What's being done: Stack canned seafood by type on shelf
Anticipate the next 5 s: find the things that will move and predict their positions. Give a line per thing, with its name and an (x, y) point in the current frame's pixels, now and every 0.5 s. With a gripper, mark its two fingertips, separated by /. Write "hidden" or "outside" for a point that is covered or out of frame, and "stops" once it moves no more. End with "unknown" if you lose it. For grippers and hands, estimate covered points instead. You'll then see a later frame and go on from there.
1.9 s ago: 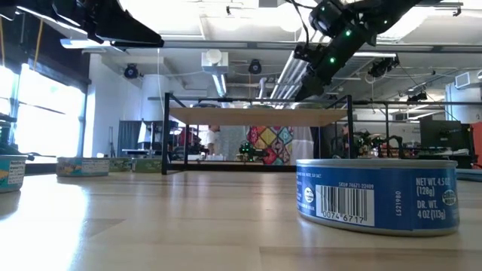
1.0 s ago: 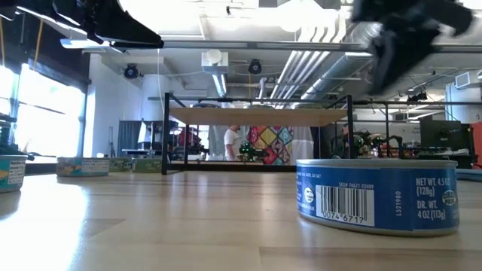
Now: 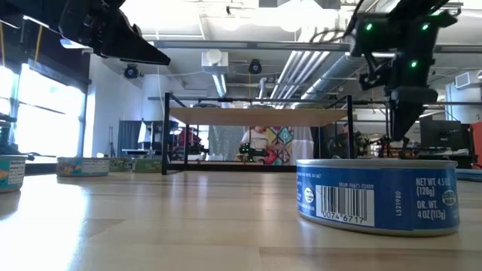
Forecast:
blue tuna can: (377, 197) (377, 197) (377, 197) (377, 197) (377, 197) (374, 197) (357, 195) (321, 177) (273, 148) (226, 119) (205, 98)
robot's left gripper: (170, 61)/(167, 60) (166, 58)/(162, 56) outside (125, 3)/outside (143, 50)/(140, 47) (192, 91)/(190, 94) (212, 98)/(210, 101) (214, 86)/(211, 88) (179, 45)/(176, 46) (124, 47)/(117, 47) (93, 65)/(85, 65)
robot's right gripper: (397, 142)/(395, 140) (383, 145)/(382, 144) (280, 21)/(280, 22) (246, 80)/(247, 81) (240, 51)/(241, 53) outside/(321, 12) (388, 202)/(352, 173) (355, 227)/(351, 223) (323, 157)/(323, 157) (228, 103)/(228, 103) (182, 18)/(182, 18)

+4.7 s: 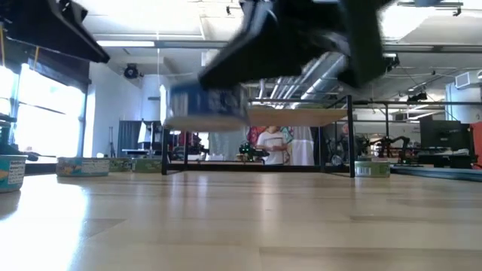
blue tuna can: (206, 108) (204, 91) (202, 75) (198, 97) (200, 102) stops
robot's left gripper: (109, 59)/(103, 59) (87, 62)/(79, 62) (84, 69)/(75, 70) (86, 70)/(78, 71) (86, 69)/(79, 71) (86, 69)/(79, 71) (86, 69)/(79, 71) (88, 67)/(82, 68) (107, 63)/(105, 64) (116, 58)/(116, 56) (106, 82)/(106, 79)
robot's right gripper: (202, 78)/(202, 78) (177, 16)/(177, 16) (197, 60)/(197, 60) (193, 84)/(193, 84) (191, 91)/(192, 91) (185, 85)/(190, 82) (186, 66)/(194, 65) (186, 102)/(189, 105) (219, 78)/(224, 92) (215, 49)/(220, 68) (215, 59)/(220, 76)

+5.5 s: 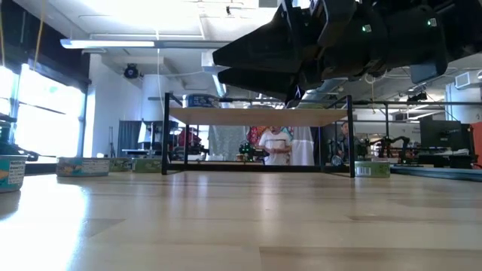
teal and yellow seafood can: (5, 174) (5, 174) (1, 174) (16, 174) (54, 166) (114, 126) (219, 79) (276, 70) (263, 92) (259, 104) (259, 104)
robot's left gripper: outside outside outside outside (55, 162)/(55, 163) (113, 98)/(113, 98) (248, 43)/(248, 43) (280, 59)/(280, 59) (270, 82)/(270, 82) (267, 86)/(268, 89) (258, 57)/(261, 61)
robot's right gripper: (216, 60)/(220, 78) (216, 60)/(220, 78) (216, 61)/(220, 78) (216, 61)/(220, 78) (216, 61)/(220, 78) (248, 53)/(244, 74) (321, 81)/(311, 97) (319, 81)/(313, 95) stops

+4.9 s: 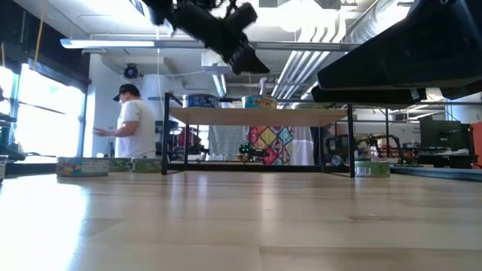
robot's left gripper: (263, 66)/(266, 70) (216, 42)/(215, 44) (152, 60)/(150, 61) (148, 59)/(146, 59) stops
robot's right gripper: (318, 83)/(313, 96) (327, 16)/(321, 40) outside (445, 109)/(442, 114) (419, 176)/(418, 167) (384, 166)/(384, 161) (372, 167)/(371, 163) (380, 178)/(379, 175) (370, 158)/(370, 157) (371, 161)/(371, 161) (366, 161)/(366, 161)

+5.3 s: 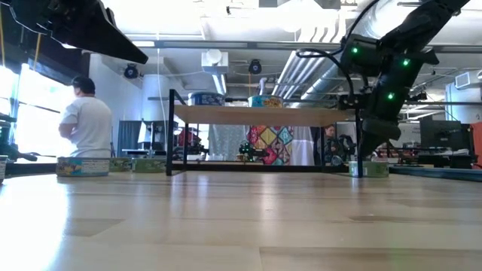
green albacore tuna can: (117, 164) (117, 164) (117, 164) (117, 164) (117, 164) (117, 164) (117, 164) (117, 164) (110, 160) (98, 154) (93, 143)
robot's left gripper: (148, 59)/(147, 59) (147, 83)/(148, 84) (150, 127)/(153, 129) (166, 127)/(169, 128) (165, 130)/(168, 131) (123, 102)/(125, 103) (104, 125)/(109, 128) (109, 148)/(113, 154) (117, 160)/(118, 163) (99, 153)/(99, 153) (101, 128)/(101, 128)
robot's right gripper: (360, 160)/(360, 159) (344, 153)/(344, 153) (341, 152)/(341, 152) (331, 130)/(331, 130) (343, 108)/(343, 108) (344, 91)/(344, 91) stops

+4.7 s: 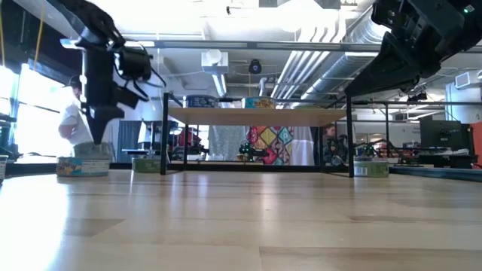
green albacore tuna can: (93, 152) (93, 137) (92, 129) (198, 140) (225, 155) (224, 166) (221, 177) (243, 177) (246, 178) (240, 177) (231, 177)
robot's left gripper: (96, 142)/(96, 142) (96, 121)/(96, 121) (94, 104)/(94, 104) (185, 112)/(185, 112) (204, 136)/(204, 136) (203, 136)/(203, 136) (213, 126)/(213, 126) (187, 97)/(183, 97) (202, 104)/(196, 107) (204, 138)/(201, 140) (196, 115)/(196, 115)
robot's right gripper: (346, 94)/(346, 94) (346, 94)/(346, 94) (346, 94)/(346, 94) (339, 68)/(339, 68) (280, 82)/(277, 84) (234, 136)/(228, 126) (244, 163)/(243, 163) (256, 157)/(256, 157) (252, 117)/(251, 117) (241, 173)/(237, 166) (240, 185)/(240, 185)

